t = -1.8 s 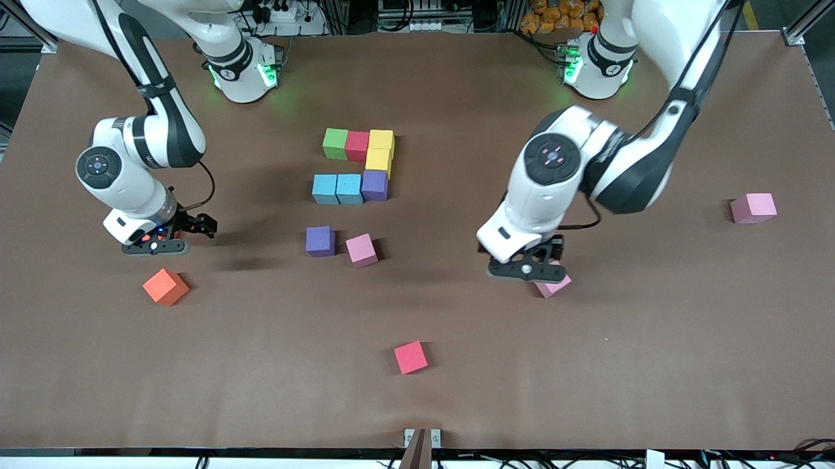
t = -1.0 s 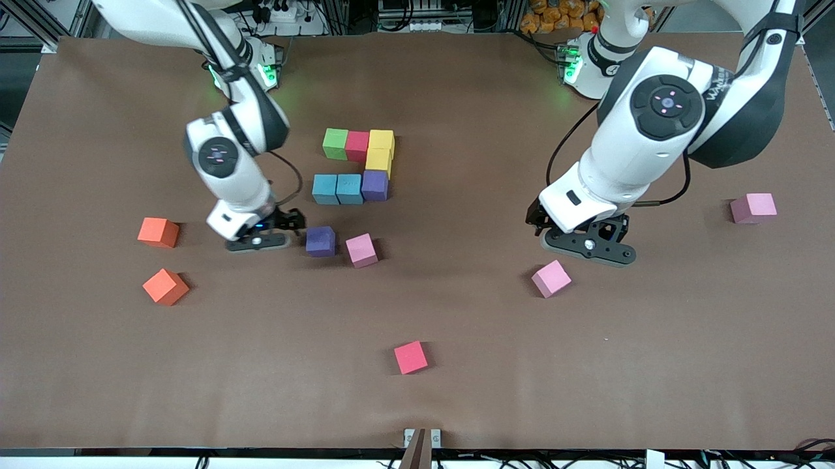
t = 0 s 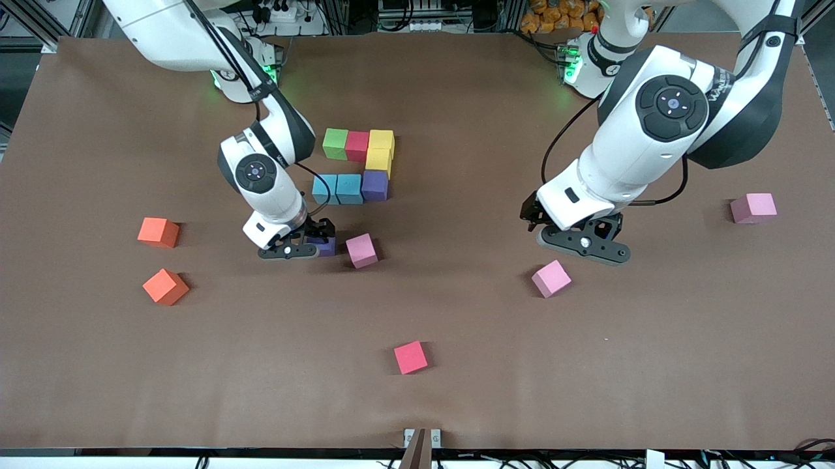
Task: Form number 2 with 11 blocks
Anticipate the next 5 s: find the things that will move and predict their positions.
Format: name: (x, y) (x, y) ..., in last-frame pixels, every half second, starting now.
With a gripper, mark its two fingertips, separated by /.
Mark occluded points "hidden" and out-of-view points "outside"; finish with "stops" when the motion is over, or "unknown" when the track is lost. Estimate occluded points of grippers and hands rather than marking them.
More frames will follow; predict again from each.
purple block: (320, 241) (320, 241) (320, 241) (319, 238) (319, 232) (321, 223) (322, 217) (325, 214) (326, 212) stops
robot's right gripper: (290, 242)/(325, 239) (297, 243)/(331, 241) (303, 244)/(332, 242) (308, 244)/(328, 244) (307, 231)/(325, 231) (308, 220)/(326, 221) (309, 216)/(327, 218) (312, 213)/(330, 214) stops

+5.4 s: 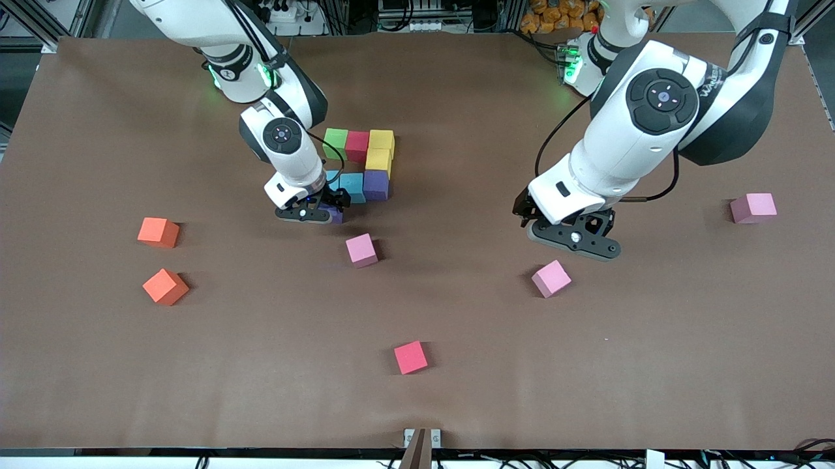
pink block: (361, 250) (361, 250) (361, 250) (361, 250) hidden hidden hidden hidden hidden (325, 241) (325, 235)
robot's right gripper: (307, 207)/(340, 209) (307, 211)/(340, 213) (307, 227)/(343, 229) (339, 247)/(374, 246) (343, 255)/(377, 250) (341, 256)/(376, 250) (343, 255)/(376, 250) (352, 256)/(373, 252) (320, 253)/(341, 254) (314, 240)/(333, 244) (314, 234)/(333, 238)

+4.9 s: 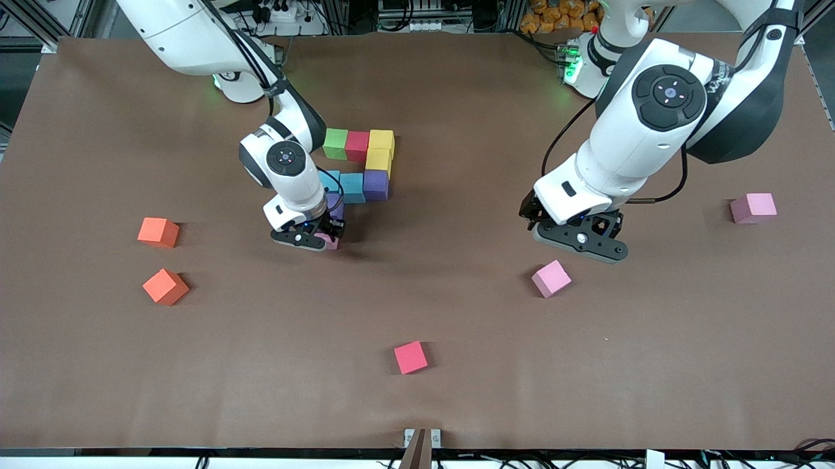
robot's left gripper: (531, 227)/(579, 242) (532, 228)/(580, 242) (533, 228)/(581, 243) (534, 228)/(582, 243) (534, 228)/(582, 243) (534, 228)/(582, 243) (534, 228)/(582, 243) (534, 228)/(582, 243) (536, 229)/(584, 244) (545, 233)/(594, 246) (557, 233)/(607, 246)
robot's right gripper: (314, 235)/(333, 239) (315, 233)/(334, 237) (319, 232)/(338, 234) (319, 232)/(339, 233) (318, 233)/(338, 234) (314, 235)/(334, 236) (314, 235)/(334, 236) (315, 234)/(335, 235) (311, 233)/(339, 235) (307, 234)/(341, 236) (295, 241)/(331, 244)

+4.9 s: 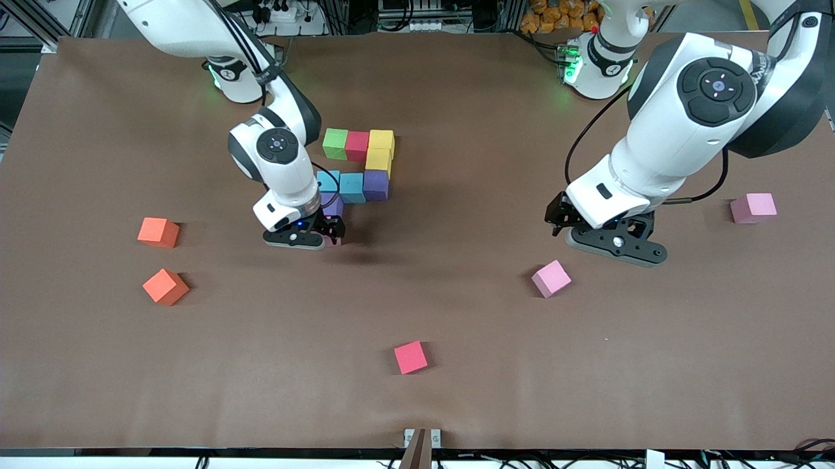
robot's left gripper: (556, 233)/(606, 246) (558, 233)/(609, 246) (558, 233)/(609, 246) (563, 235)/(614, 248) (562, 235)/(614, 248) (563, 235)/(614, 248) (580, 247)/(631, 258) (586, 277)/(634, 282) (580, 295)/(621, 290) (551, 293)/(590, 289) (543, 291)/(579, 286)
robot's right gripper: (298, 238)/(334, 241) (277, 249)/(314, 253) (229, 252)/(268, 254) (170, 253)/(211, 253) (142, 237)/(185, 238) (127, 229)/(173, 227) (124, 231)/(170, 227) (119, 230)/(165, 228) (100, 233)/(147, 230) (82, 237)/(128, 231) (80, 233)/(125, 226)

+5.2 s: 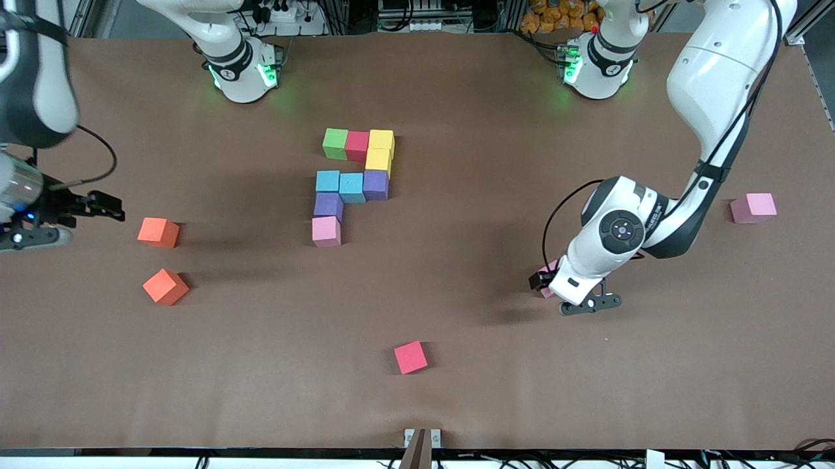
pink block: (552, 279) (552, 279) (552, 279) (552, 279) (552, 279) (552, 279) (552, 279) (551, 279) (528, 275) (502, 266) (475, 254)
robot's left gripper: (539, 288)/(574, 282) (541, 284)/(575, 277) (538, 282)/(570, 273) (535, 282)/(567, 273) (535, 283)/(567, 272) (536, 284)/(567, 272) (538, 283)/(564, 273) (540, 283)/(558, 274) (521, 282)/(538, 271) (493, 271)/(509, 257) (470, 261)/(483, 244)
robot's right gripper: (77, 224)/(122, 218) (58, 216)/(104, 210) (34, 217)/(82, 212) (47, 218)/(93, 213) (60, 222)/(106, 215) (59, 222)/(105, 216) (57, 221)/(102, 215) (57, 221)/(102, 215) (57, 221)/(102, 215) (47, 220)/(92, 213) (43, 219)/(88, 214)

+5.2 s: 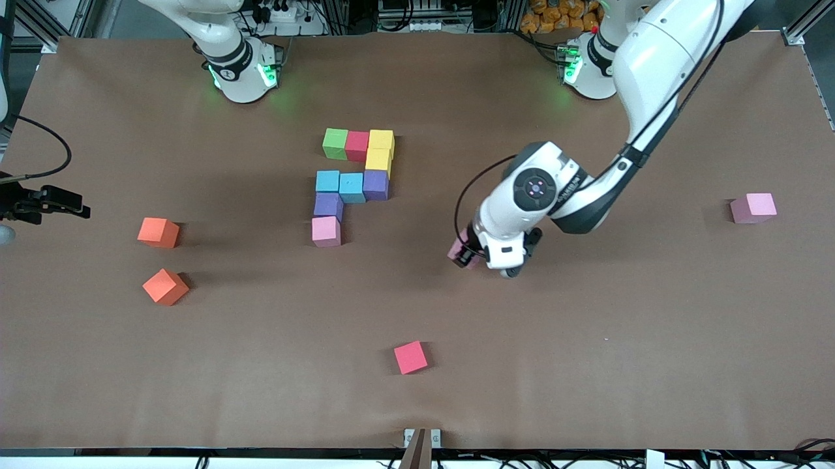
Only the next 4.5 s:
pink block: (466, 250) (437, 239) (411, 236) (386, 231) (366, 231) (364, 229) (362, 232) stops
robot's left gripper: (458, 258)/(470, 240) (434, 252)/(440, 231) (405, 247)/(408, 226) (381, 241)/(384, 220) (362, 242)/(365, 221) (360, 241)/(362, 221) (359, 242)/(361, 222) stops

